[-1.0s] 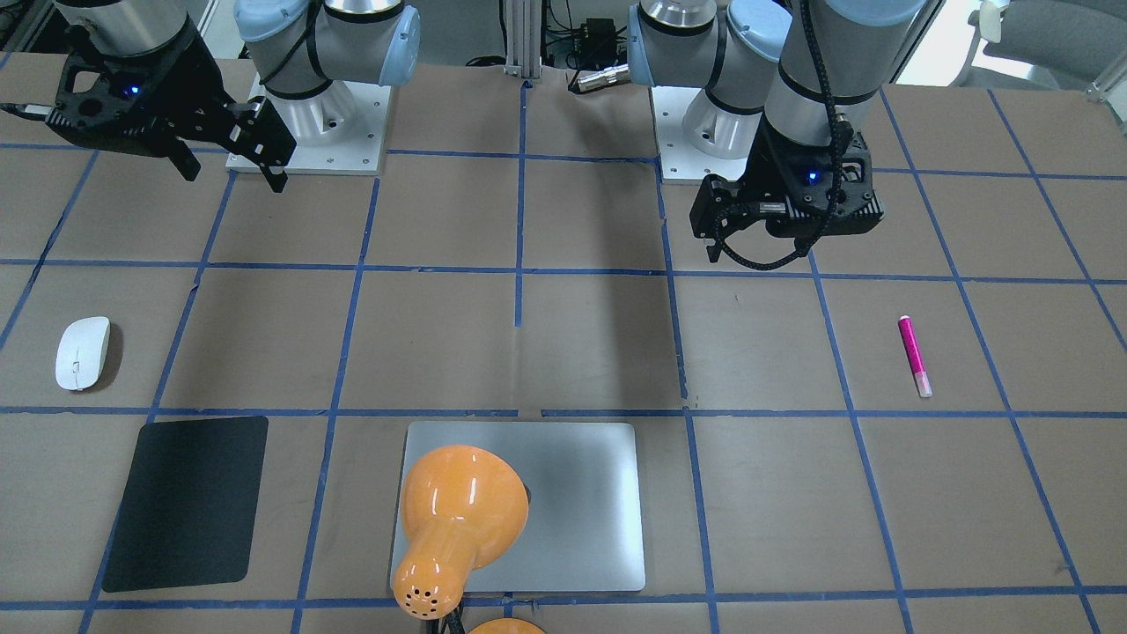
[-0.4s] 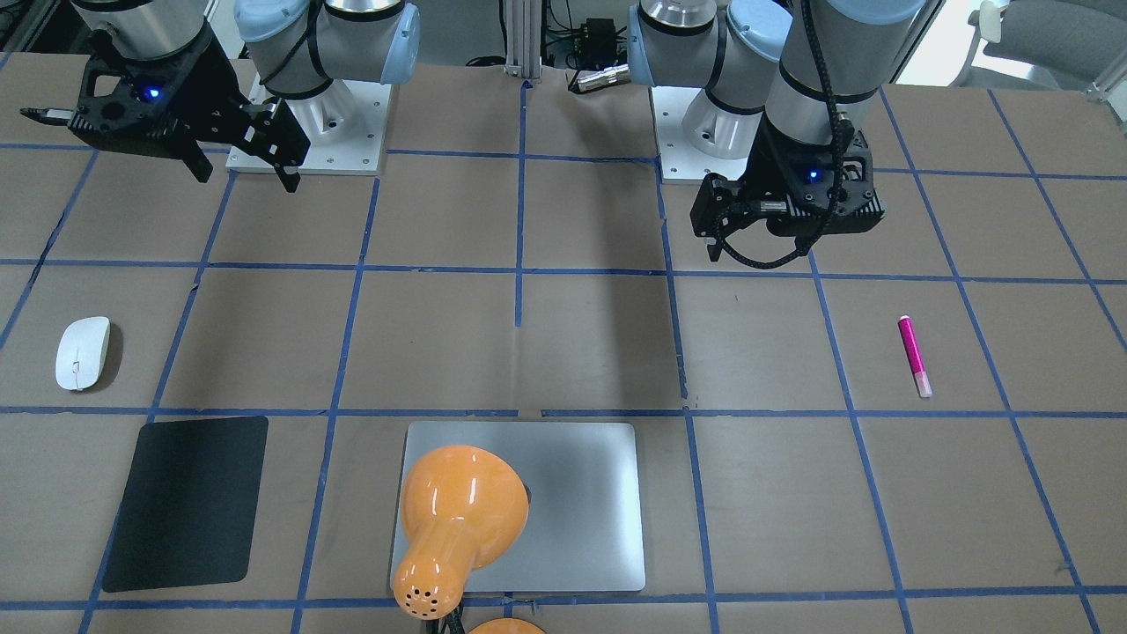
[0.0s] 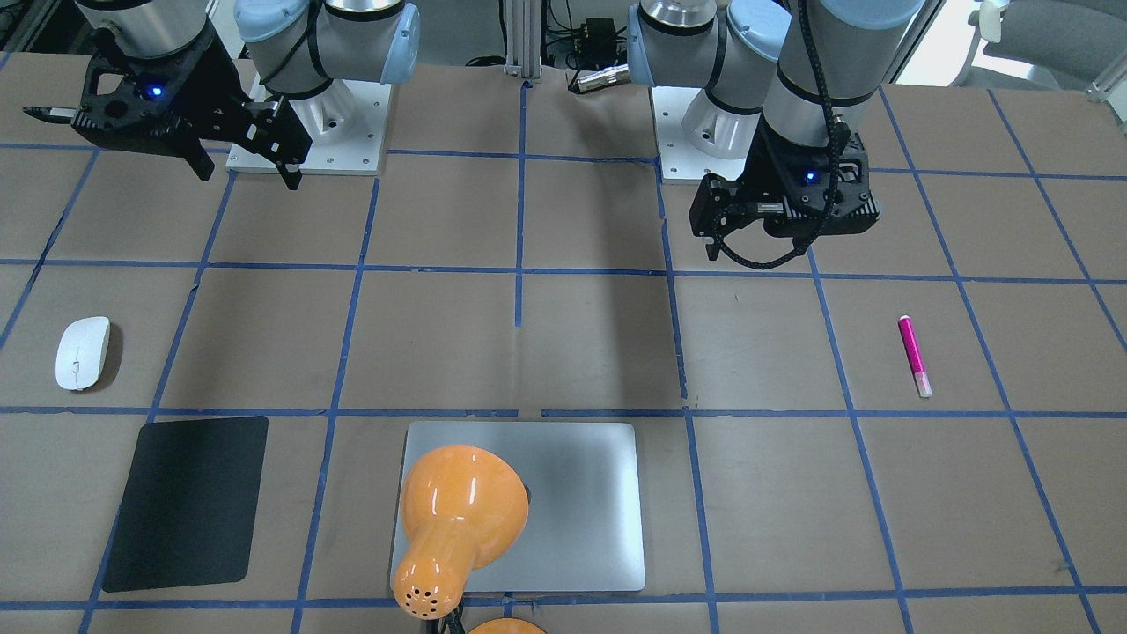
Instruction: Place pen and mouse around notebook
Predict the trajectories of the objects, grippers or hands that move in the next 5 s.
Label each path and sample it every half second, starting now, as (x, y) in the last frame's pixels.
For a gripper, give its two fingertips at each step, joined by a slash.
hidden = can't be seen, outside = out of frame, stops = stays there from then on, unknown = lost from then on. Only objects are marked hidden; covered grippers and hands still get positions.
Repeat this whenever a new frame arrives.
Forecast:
pink pen: (914, 356) (914, 356) (914, 356) (914, 356) (914, 355) (915, 355) (916, 354) (819, 353) (722, 353) (631, 351) (573, 343)
white computer mouse: (83, 352) (83, 352) (83, 352) (83, 352) (83, 352) (83, 352) (83, 352) (80, 354) (77, 356) (71, 362) (54, 393)
robot's left gripper: (792, 251)/(713, 256) (847, 268)/(771, 269) (945, 308)/(877, 304) (950, 348)/(891, 339) (939, 358)/(888, 351) (920, 358)/(901, 357) (916, 356)/(906, 356) (854, 360)/(846, 364) (735, 361)/(728, 368) (621, 347)/(615, 355) (537, 332)/(533, 342)
robot's right gripper: (291, 184)/(212, 176) (297, 179)/(217, 172) (287, 189)/(207, 181) (211, 218)/(133, 208) (107, 279)/(28, 278) (52, 326)/outside (81, 349)/(11, 363) (109, 351)/(44, 365) (111, 351)/(47, 364) (99, 351)/(57, 360) (61, 366)/(12, 373)

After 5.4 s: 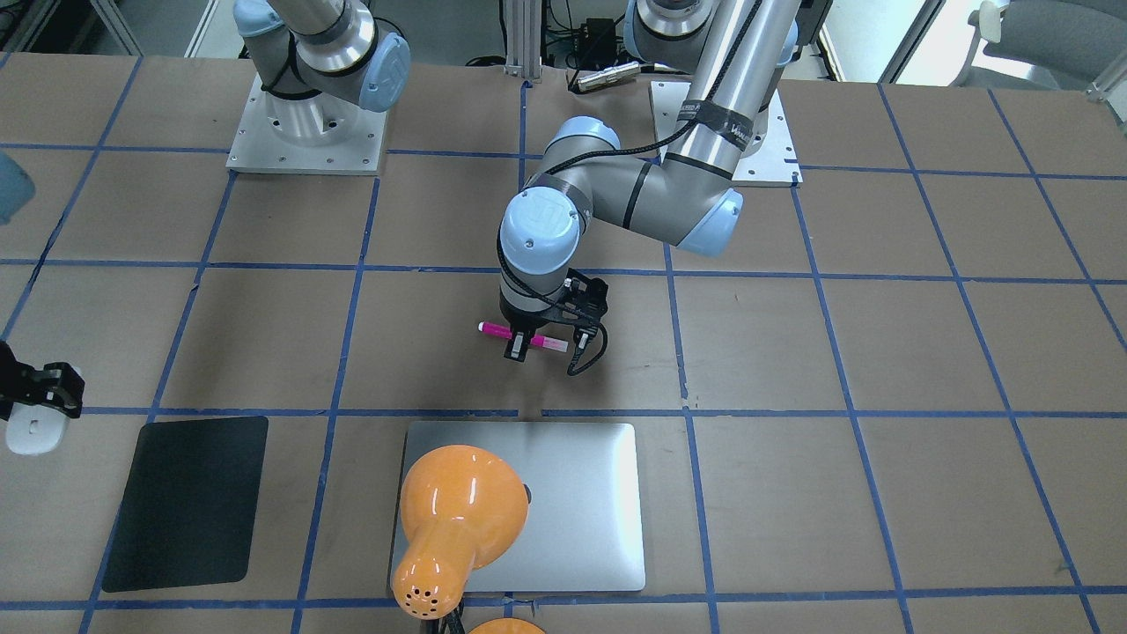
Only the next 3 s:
white computer mouse: (39, 419) (104, 450) (170, 481) (188, 491) stops
robot's left gripper: (525, 334)/(522, 344) (544, 317)/(517, 359) (605, 295)/(550, 322) (698, 245)/(624, 250) (752, 209)/(668, 204) (752, 197)/(670, 192) (769, 204)/(686, 199)
robot's right gripper: (74, 409)/(21, 414) (157, 462)/(106, 464) (216, 488)/(170, 490) (214, 495)/(167, 497) (217, 493)/(151, 496) (183, 439)/(102, 438) (227, 309)/(140, 301)

